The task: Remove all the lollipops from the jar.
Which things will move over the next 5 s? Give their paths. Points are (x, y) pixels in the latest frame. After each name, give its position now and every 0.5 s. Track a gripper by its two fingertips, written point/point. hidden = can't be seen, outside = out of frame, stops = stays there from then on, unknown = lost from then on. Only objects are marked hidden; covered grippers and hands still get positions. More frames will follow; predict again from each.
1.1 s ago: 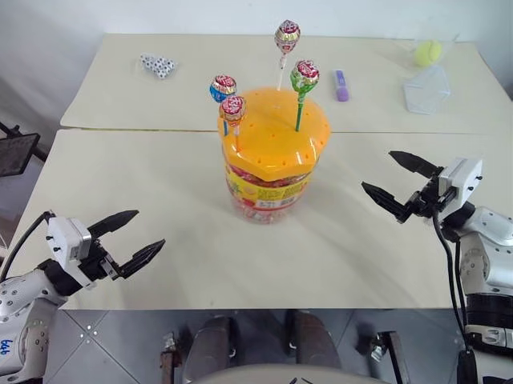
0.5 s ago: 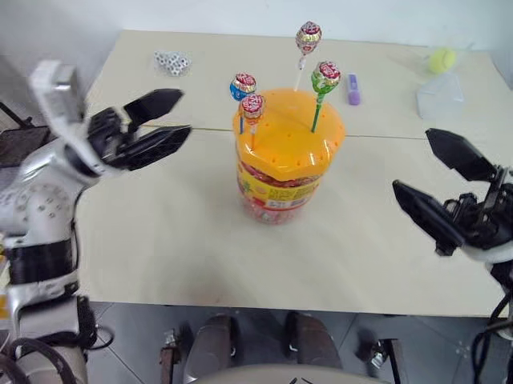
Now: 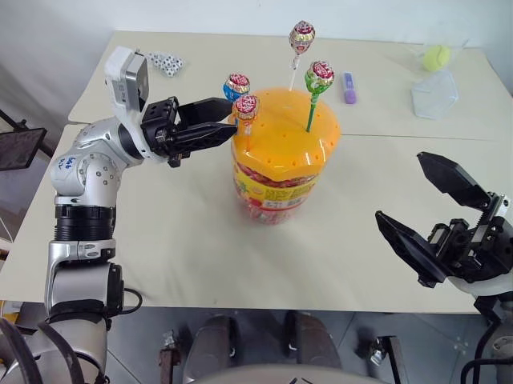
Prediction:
blue lollipop: (236, 98) (170, 89) (121, 175) (116, 236) (115, 237) (118, 236) (117, 236) (119, 236) (113, 240) stops
orange lollipop: (247, 118) (239, 116) (236, 116) (235, 116) (233, 116) (195, 88) (132, 128) (149, 241) (158, 231) stops
green lollipop: (317, 90) (309, 90) (305, 90) (304, 90) (302, 89) (304, 89) (302, 90) (305, 90) (296, 89) (318, 71) (381, 69)
pink lollipop with white stick: (299, 51) (288, 50) (288, 51) (290, 51) (288, 50) (291, 50) (289, 50) (293, 51) (284, 50) stops
left gripper: (233, 102)/(238, 128) (175, 102)/(177, 110) (126, 181)/(130, 186) (165, 188)/(169, 202) (232, 122)/(232, 147) (211, 95)/(213, 105) (144, 134)/(147, 137) (136, 223)/(145, 234) (133, 155)/(148, 187) (150, 120)/(163, 163) (160, 133)/(169, 180)
right gripper: (418, 154)/(376, 212) (377, 183)/(358, 253) (349, 205)/(348, 271) (382, 181)/(368, 239) (426, 146)/(393, 205) (403, 159)/(376, 224) (352, 189)/(346, 257) (352, 170)/(348, 227) (337, 101)/(316, 150) (312, 72)/(293, 103) (354, 86)/(349, 92)

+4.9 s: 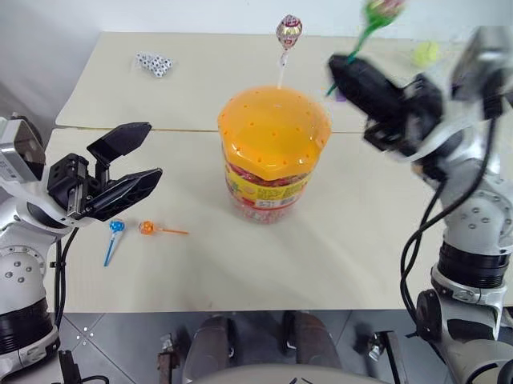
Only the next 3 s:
blue lollipop: (113, 239) (108, 244) (111, 242) (112, 241) (108, 243) (112, 242) (106, 247)
green lollipop: (368, 36) (434, 202) (430, 214) (434, 217) (429, 213) (436, 219) (425, 210)
pink lollipop with white stick: (286, 46) (275, 46) (276, 48) (285, 47) (277, 43) (440, 44) (461, 209)
left gripper: (151, 125)/(162, 170) (192, 164)/(198, 218) (162, 138)/(178, 184) (139, 126)/(154, 158) (147, 126)/(161, 158) (179, 137)/(189, 185) (202, 174)/(206, 226)
right gripper: (333, 55)/(329, 62) (434, 209)/(431, 213) (429, 158)/(413, 180) (311, 54)/(297, 82) (262, 58)/(258, 66) (416, 57)/(411, 62) (454, 210)/(450, 214)

